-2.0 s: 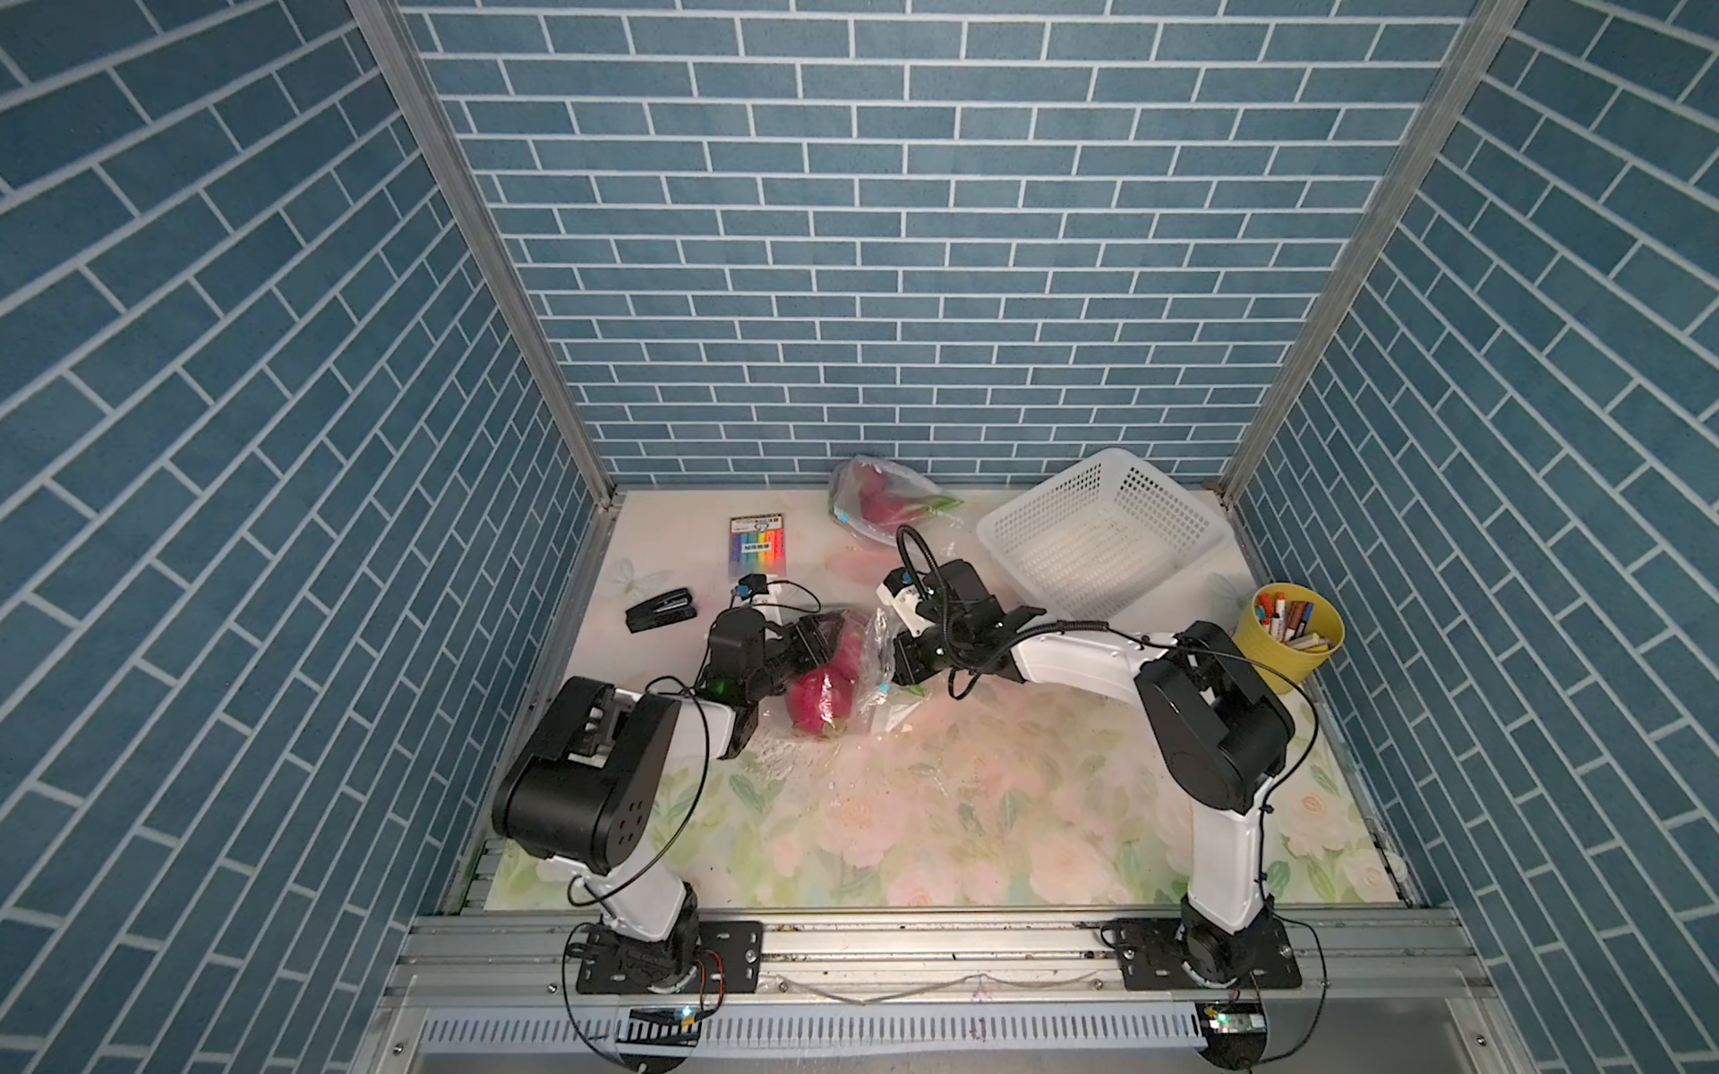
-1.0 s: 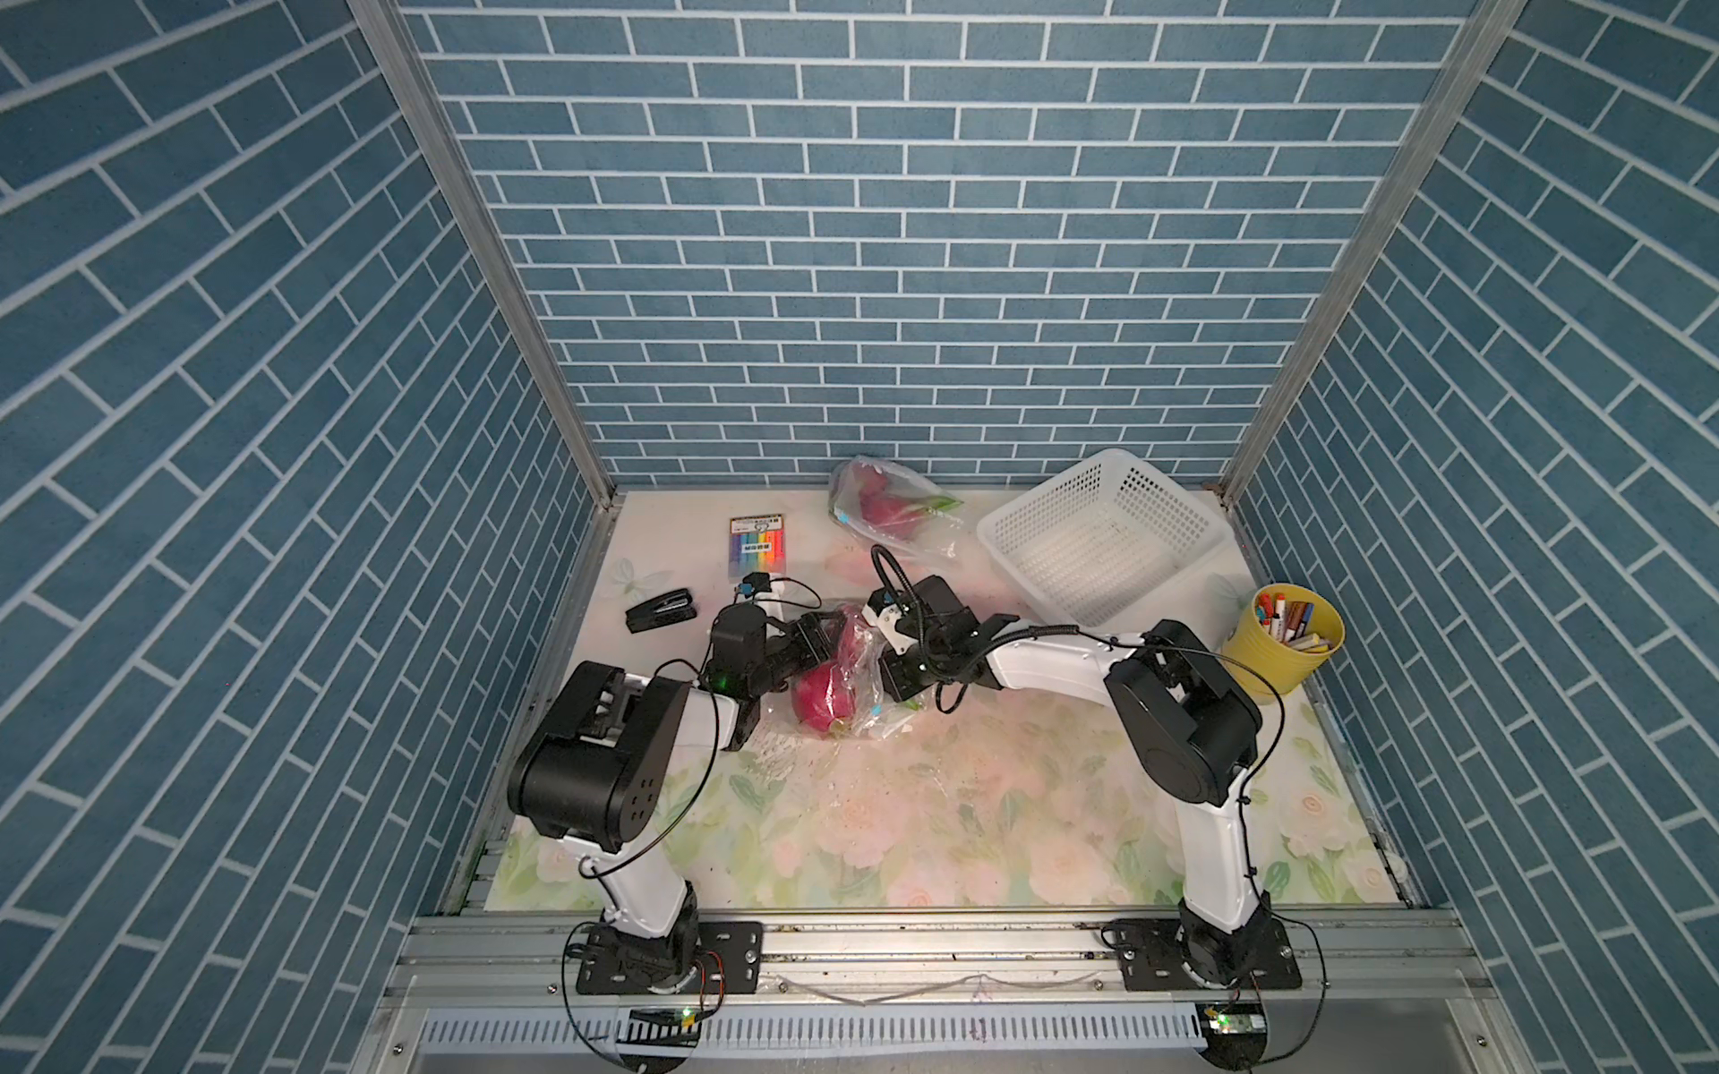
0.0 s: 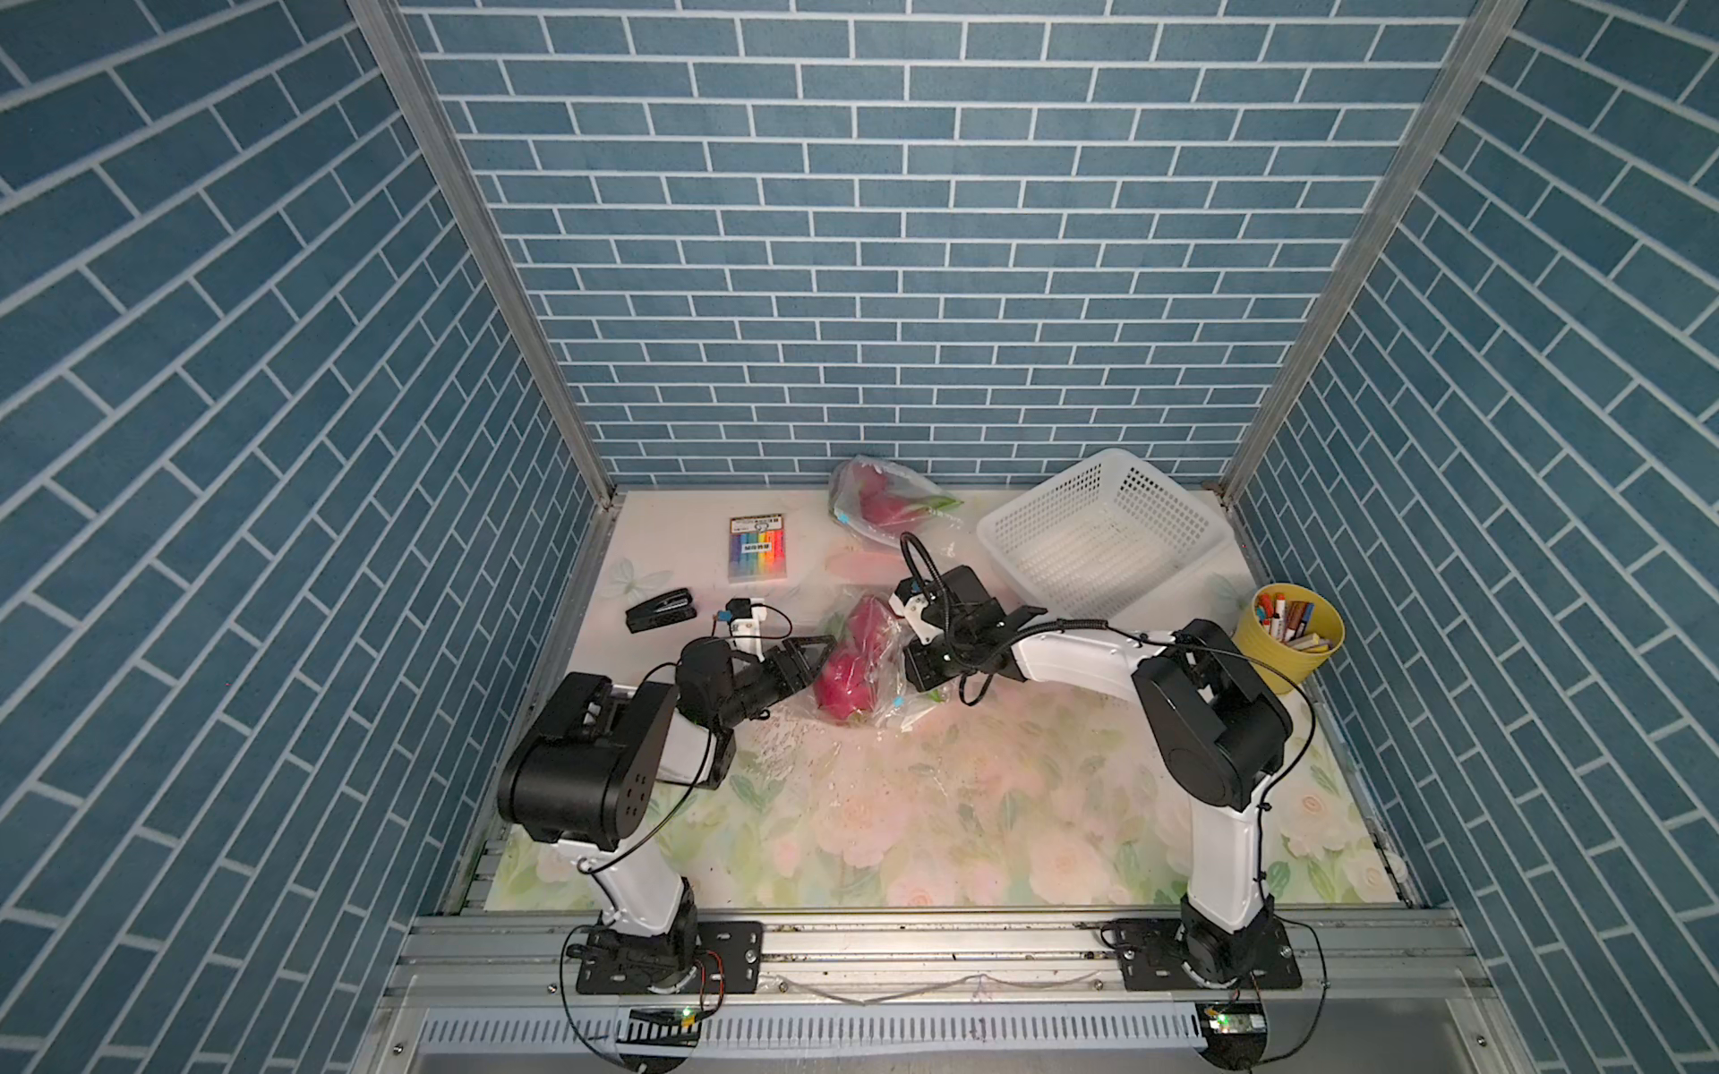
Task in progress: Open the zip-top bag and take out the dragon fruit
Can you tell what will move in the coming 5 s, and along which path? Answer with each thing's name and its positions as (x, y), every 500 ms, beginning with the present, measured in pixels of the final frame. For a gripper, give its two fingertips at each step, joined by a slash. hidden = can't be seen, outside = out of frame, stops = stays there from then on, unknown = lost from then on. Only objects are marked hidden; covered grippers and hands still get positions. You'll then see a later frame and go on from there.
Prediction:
clear zip-top bag: (865, 661) (872, 661) (879, 663) (889, 661) (898, 651) (903, 643) (907, 636) (897, 631) (899, 643) stops
pink dragon fruit: (873, 631) (880, 628) (898, 631) (916, 628) (943, 625) (965, 618) (992, 603) (1023, 593) (1072, 560) (1116, 537) (1145, 534)
pink dragon fruit: (843, 685) (851, 685) (852, 684) (859, 674) (859, 657) (859, 655) (858, 653) (849, 655) stops
robot's left gripper: (818, 652)/(834, 642) (832, 646)/(832, 646) (820, 644)/(820, 644) (817, 637)/(817, 637) (809, 631)/(809, 631) stops
robot's right gripper: (895, 672)/(902, 668) (903, 671)/(911, 668) (924, 679)/(931, 676) (942, 673)/(949, 670) (968, 663)/(975, 661) (983, 655)/(990, 654) (1002, 637)/(1007, 639) (1027, 627)/(1033, 630) (1081, 607)/(1088, 609) (1126, 563)/(1134, 565) (1136, 551)/(1144, 554)

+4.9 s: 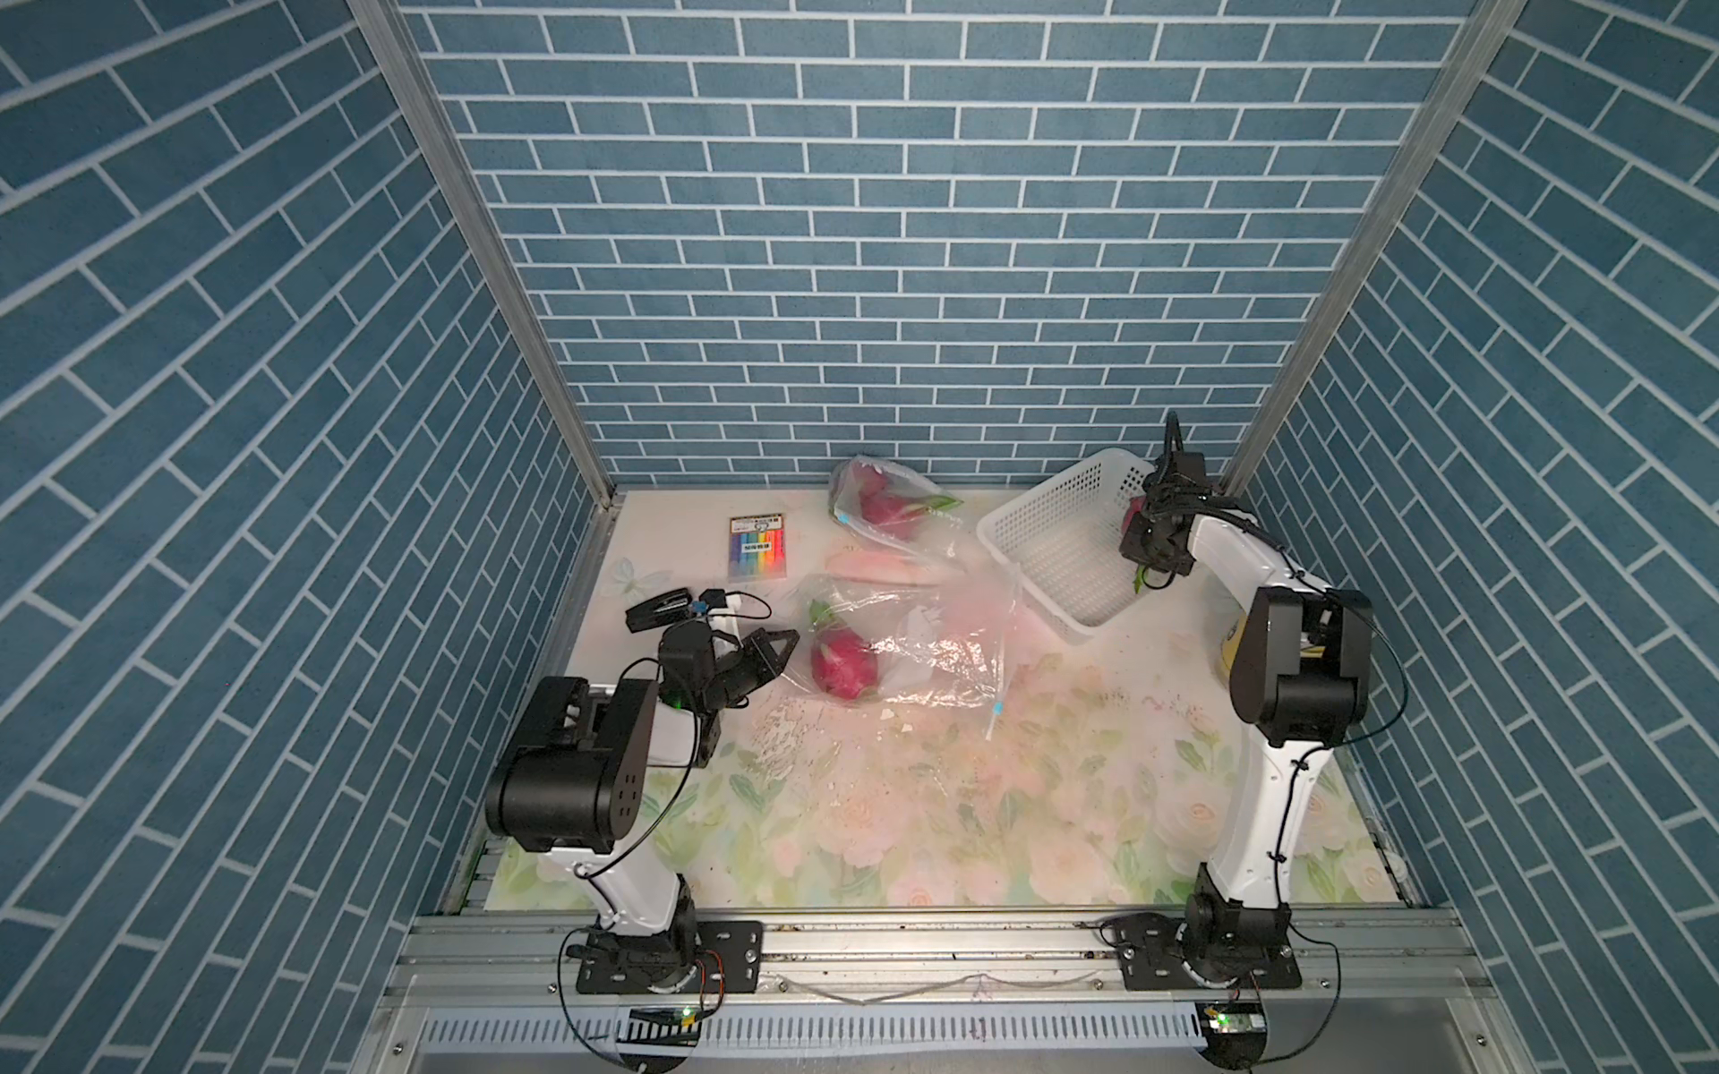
clear zip-top bag: (900, 650) (900, 650) (897, 647) (897, 645) (894, 642) (878, 650) (865, 650) stops
robot's left gripper: (796, 636)/(796, 635) (797, 635)/(797, 635) (795, 639)/(795, 639) (793, 639)/(793, 639) (794, 640)/(794, 640) (796, 642)/(797, 642) (773, 620)/(800, 605) (866, 614)/(895, 613) (896, 635)/(906, 634) (904, 618)/(904, 618) (902, 607)/(902, 607)
robot's right gripper: (1138, 553)/(1145, 556) (1125, 551)/(1156, 564) (1118, 569)/(1133, 574) (1022, 620)/(1023, 620) (959, 614)/(960, 614) (909, 630)/(913, 630) (893, 619)/(920, 622) (897, 611)/(925, 613) (899, 607)/(927, 609) (907, 609)/(921, 610) (879, 615)/(889, 616)

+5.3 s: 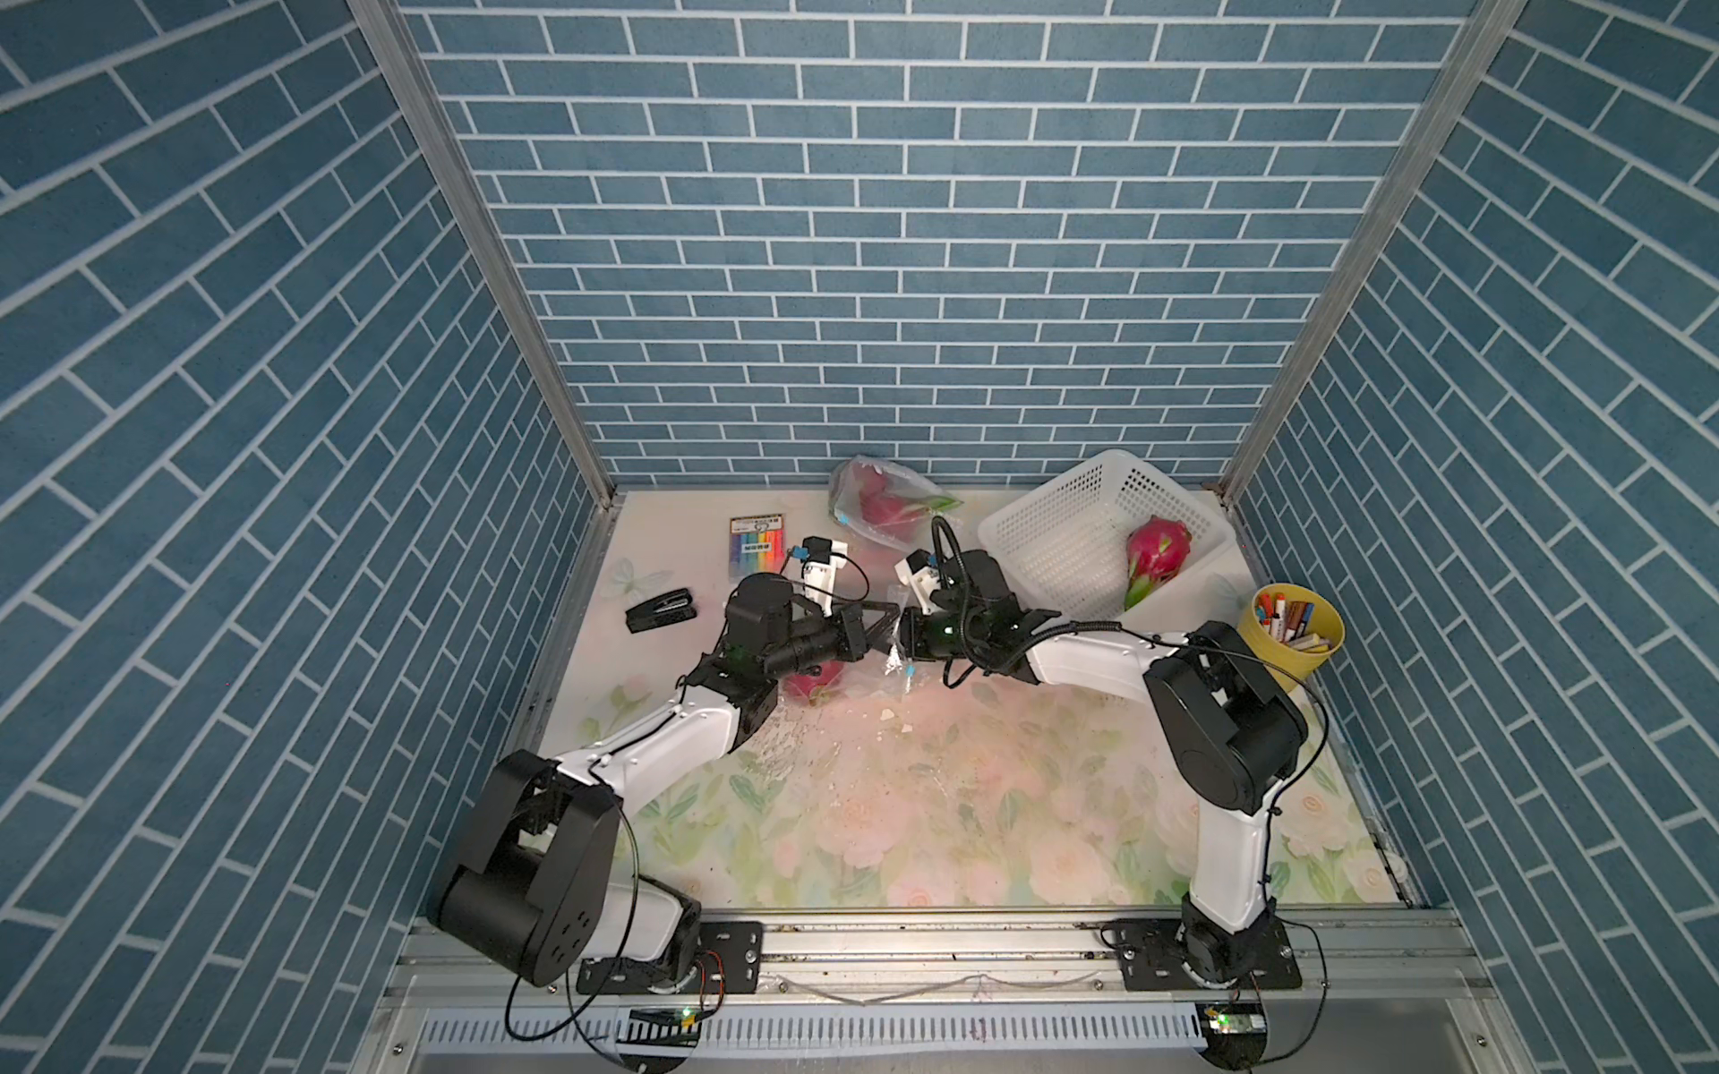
clear zip-top bag: (841, 647) (836, 644) (837, 642) (839, 638) (831, 632) (830, 631) (835, 625) (841, 625) (845, 627) (873, 615) (899, 604)
pink dragon fruit: (811, 663) (808, 660) (811, 657) (823, 652) (827, 643) (825, 642) (834, 633) (843, 627) (851, 626) (878, 606) (906, 594)
robot's left gripper: (898, 610)/(898, 610) (776, 643)/(778, 643) (761, 672)/(762, 672) (805, 670)/(805, 670) (810, 670)/(810, 670) (778, 646)/(778, 646) (813, 647)/(813, 646) (831, 645)/(831, 645) (809, 649)/(819, 640) (815, 627)/(833, 610) (867, 611)/(867, 610)
robot's right gripper: (862, 640)/(875, 642) (862, 640)/(876, 643) (858, 645)/(872, 647) (837, 646)/(864, 651) (822, 633)/(860, 640) (826, 635)/(862, 640) (823, 633)/(861, 639) (824, 629)/(867, 635) (830, 639)/(868, 643) (881, 614)/(918, 617) (897, 613)/(934, 615)

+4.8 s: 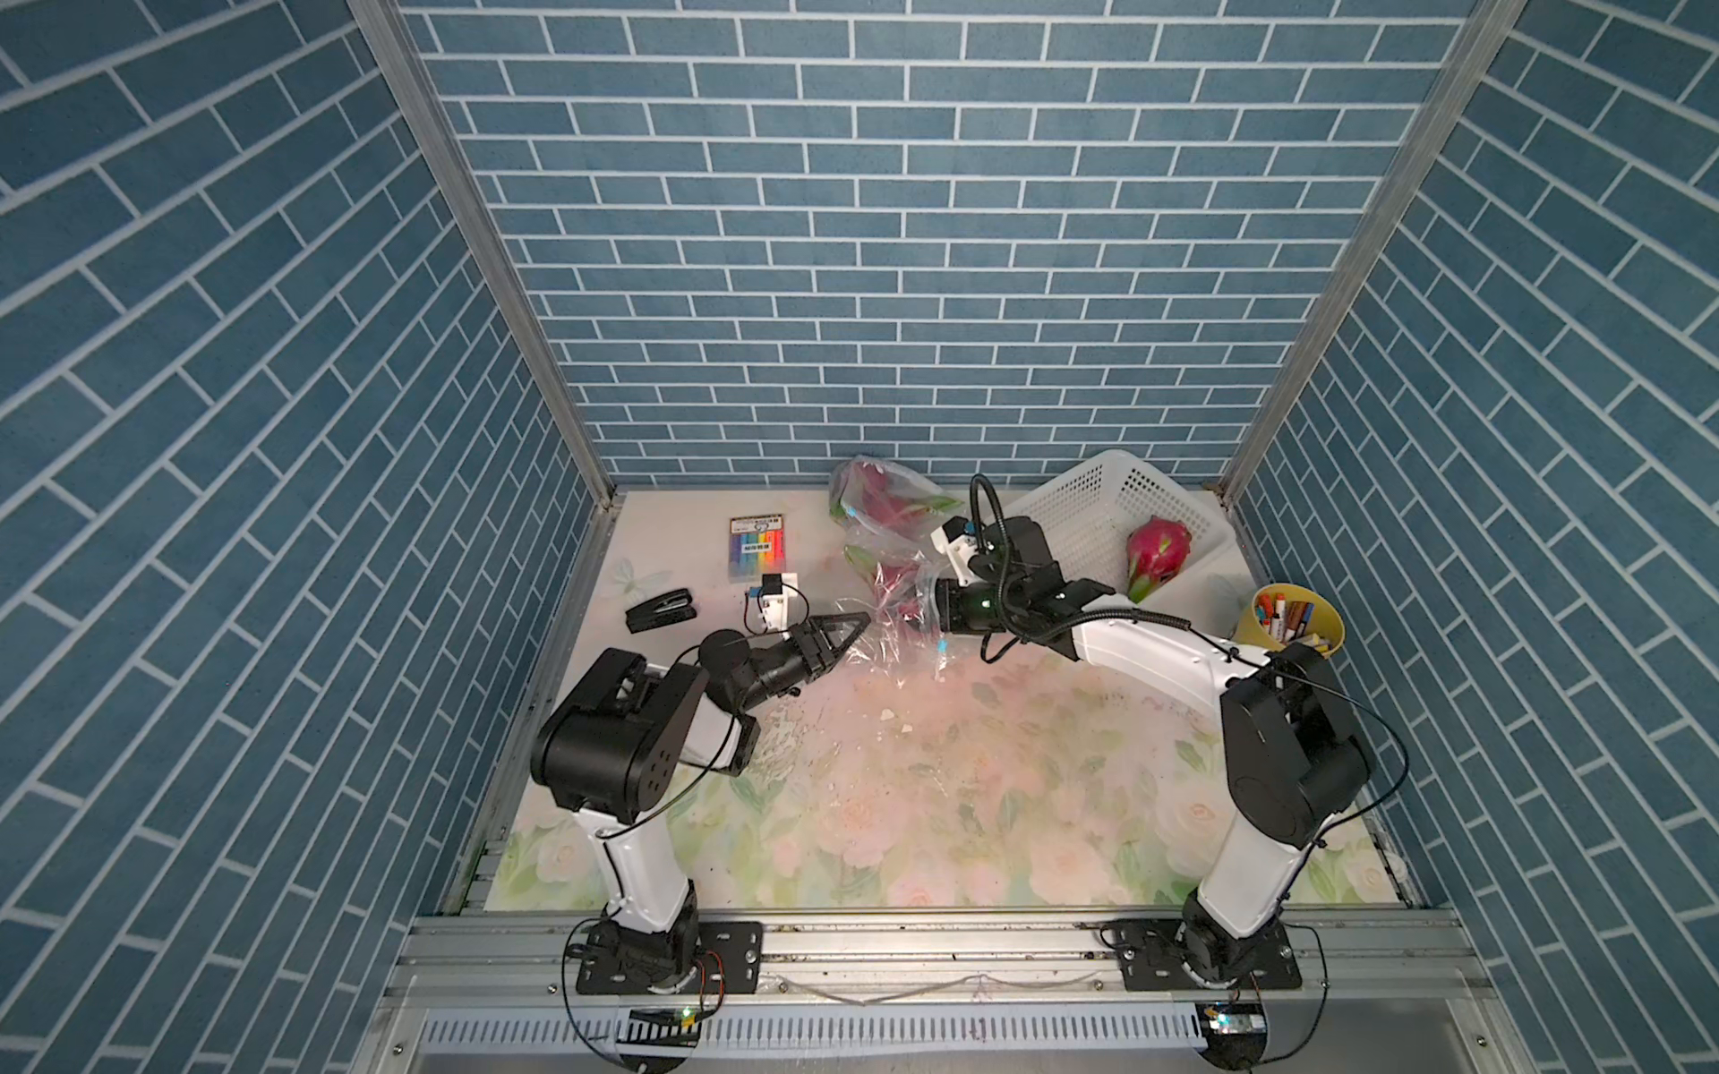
clear zip-top bag: (894, 604) (905, 604) (879, 595) (862, 585) (889, 593) (908, 647) (919, 657) (900, 652) (841, 650) (764, 642) (714, 666)
pink dragon fruit: (897, 591) (916, 599) (954, 594) (986, 591) (1069, 564) (1112, 542) (1115, 530) (1107, 537) stops
robot's left gripper: (862, 625)/(866, 618) (862, 610)/(862, 610) (783, 604)/(783, 604) (763, 606)/(763, 606) (777, 604)/(777, 604) (806, 610)/(807, 610) (817, 615)/(817, 615) (802, 624)/(802, 624) (749, 640)/(749, 640) (638, 678)/(638, 678) (538, 757)/(576, 686)
robot's right gripper: (888, 610)/(925, 612) (906, 614)/(945, 617) (934, 608)/(974, 612) (970, 601)/(1012, 606) (1049, 579)/(1101, 588) (1089, 549)/(1146, 561) (1090, 523)/(1144, 539) (1087, 515)/(1143, 535) (1107, 504)/(1165, 525) (1111, 499)/(1171, 524) (1086, 519)/(1145, 537)

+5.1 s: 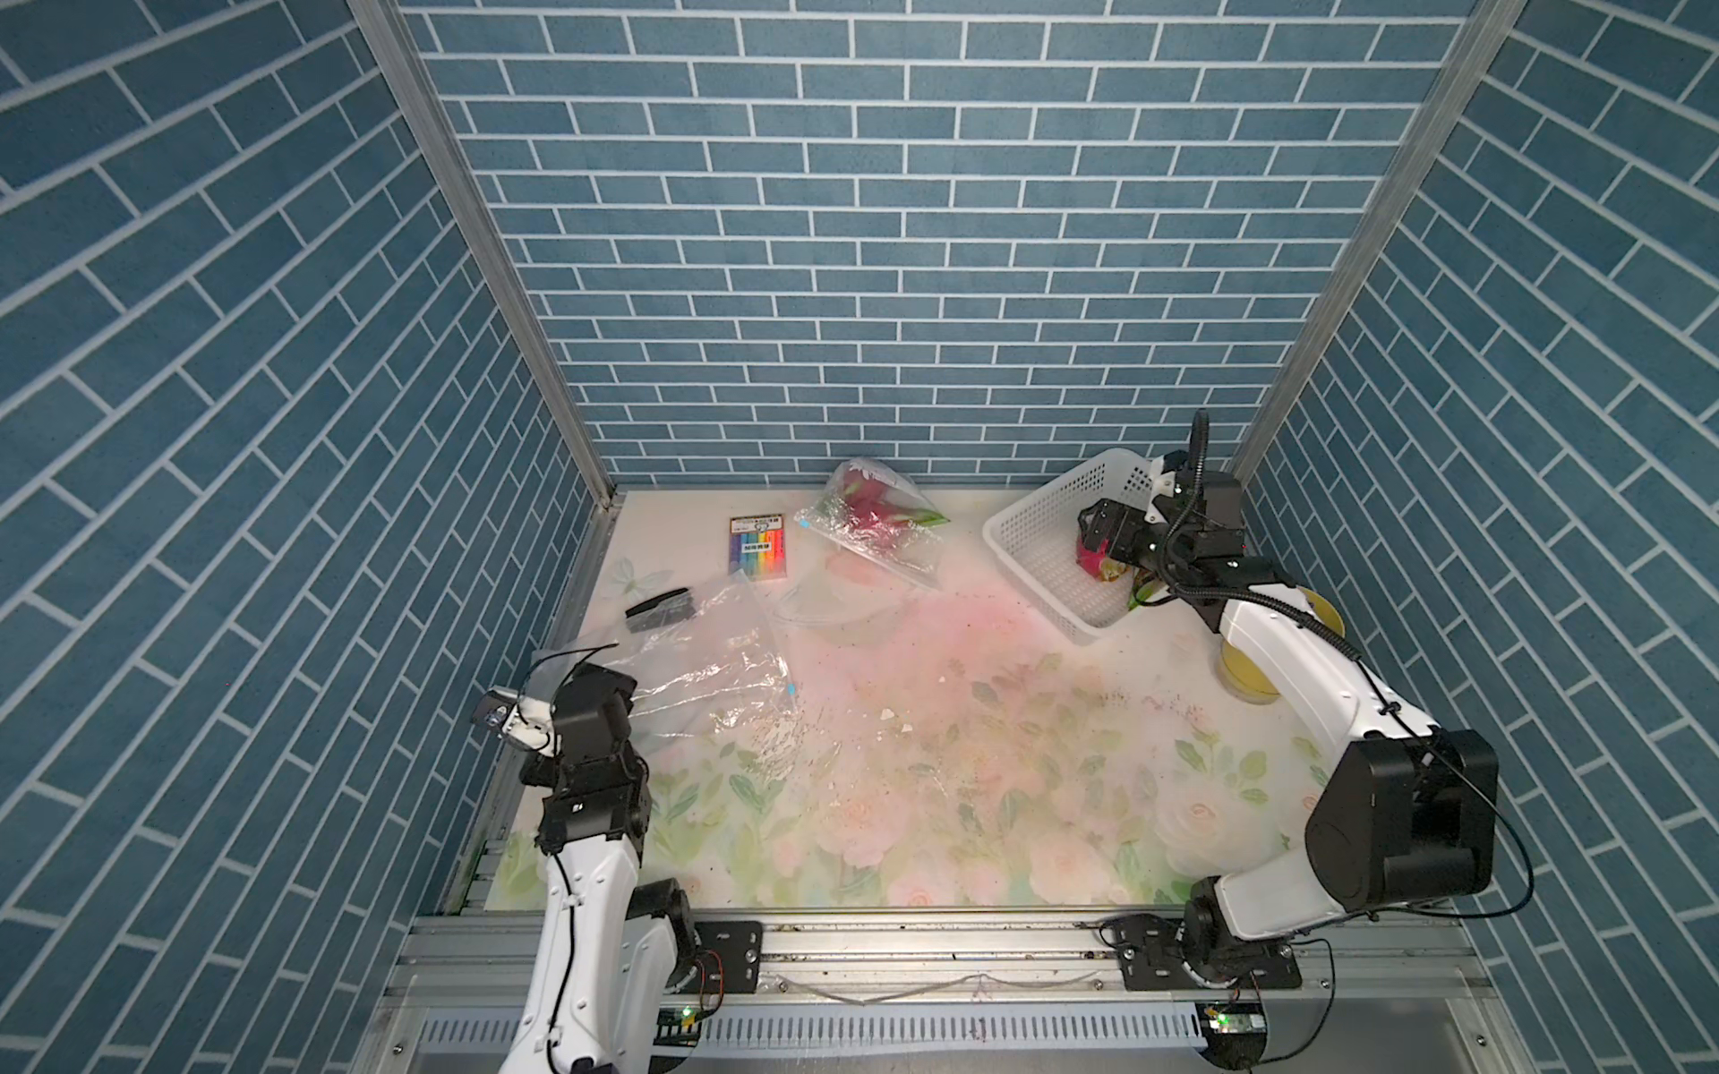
clear zip-top bag: (704, 671) (671, 687) stops
clear zip-top bag of dragon fruit: (873, 518) (873, 518) (873, 518) (881, 530) (881, 572) (882, 584) (884, 587) (914, 609) (926, 617) stops
robot's left gripper: (544, 736)/(582, 668) (701, 573)/(744, 537) (784, 523)/(814, 504) (851, 525)/(853, 524) (886, 560)/(889, 558) (889, 564)/(891, 563) (855, 560)/(887, 541) (843, 518)/(858, 524) (913, 562)/(927, 579) (927, 557)/(927, 557) (908, 538)/(931, 557)
robot's right gripper: (1083, 515)/(1139, 534) (1064, 528)/(1117, 544) (1054, 547)/(1109, 561) (1001, 577)/(1051, 571) (913, 617)/(955, 576) (907, 583)/(938, 550) (910, 570)/(911, 569) (940, 563)/(941, 561) (952, 571)/(953, 570) stops

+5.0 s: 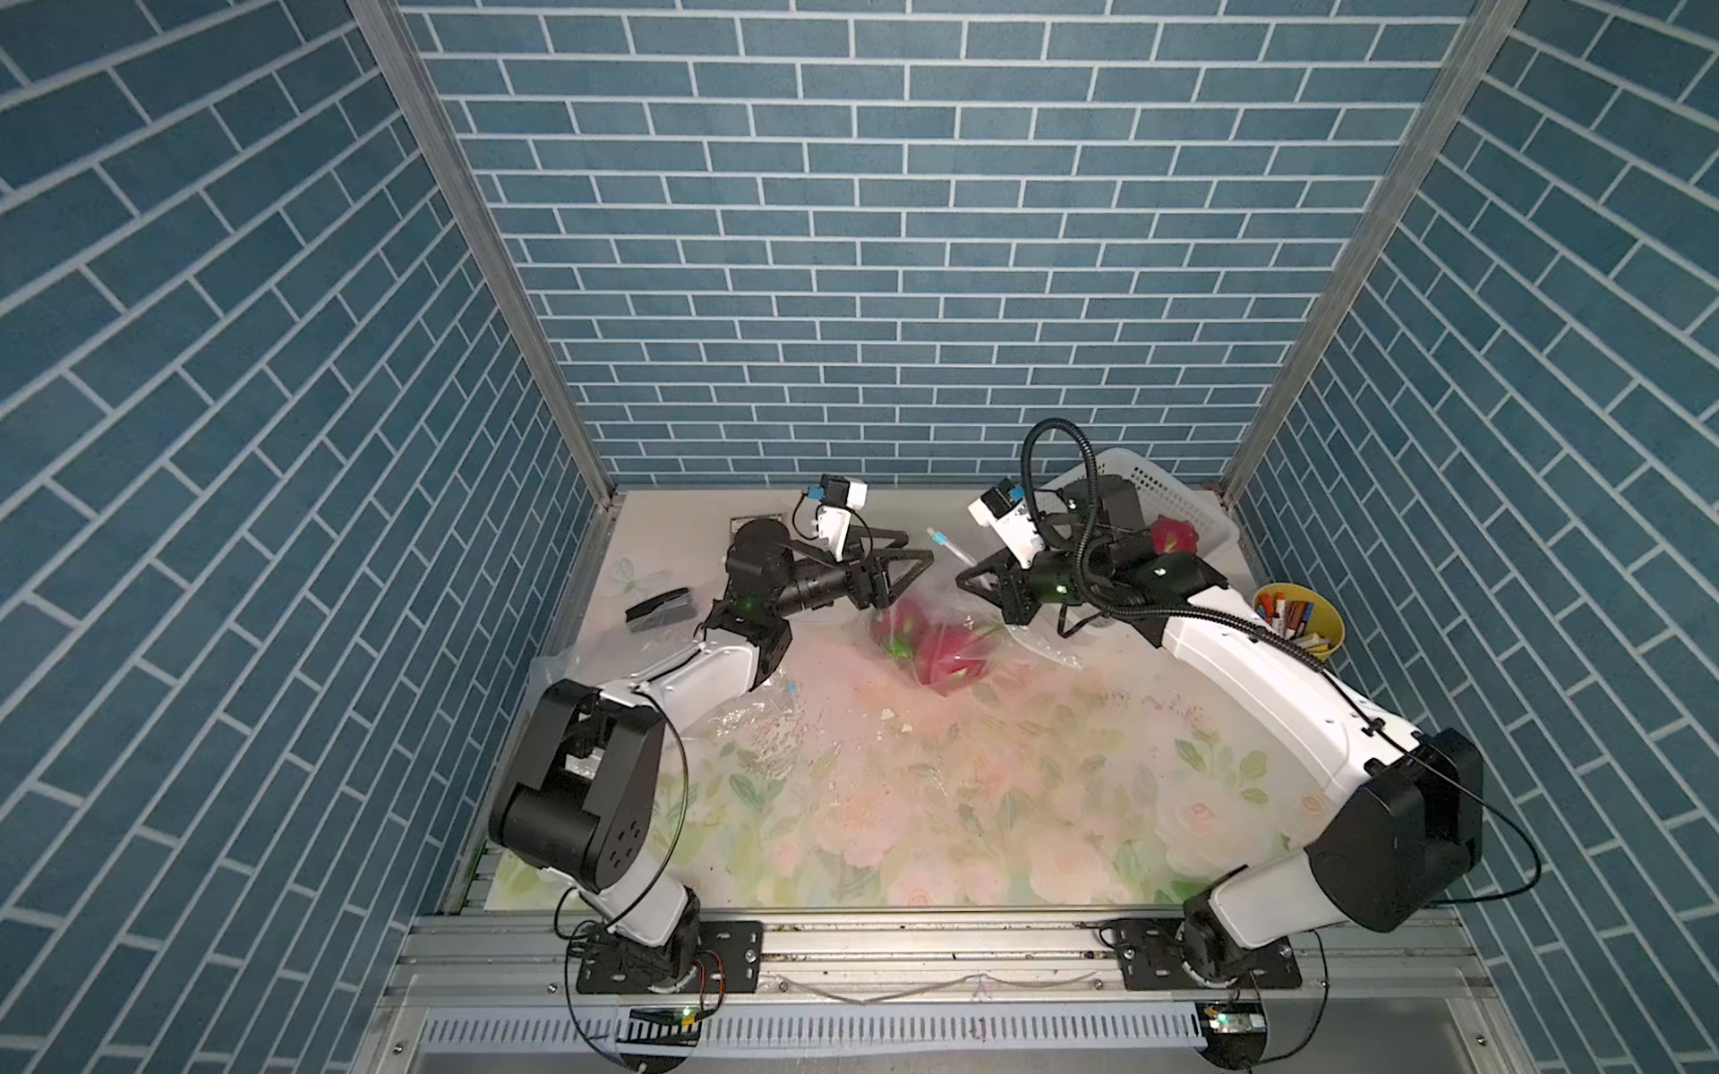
robot's left gripper: (908, 538)/(931, 557) (942, 565)/(942, 565) (947, 564)/(947, 564) (947, 568)/(947, 568) (950, 573)/(950, 573) (950, 575)/(950, 575) (950, 575)/(950, 575) (949, 573)/(949, 573) (930, 554)/(948, 572) (944, 528)/(950, 538) (955, 543)/(956, 545)
robot's right gripper: (958, 582)/(959, 580) (959, 582)/(963, 578) (972, 552)/(996, 530) (962, 548)/(976, 533) (959, 544)/(967, 534) (956, 545)/(966, 534) (956, 545)/(966, 534) (959, 542)/(965, 535) stops

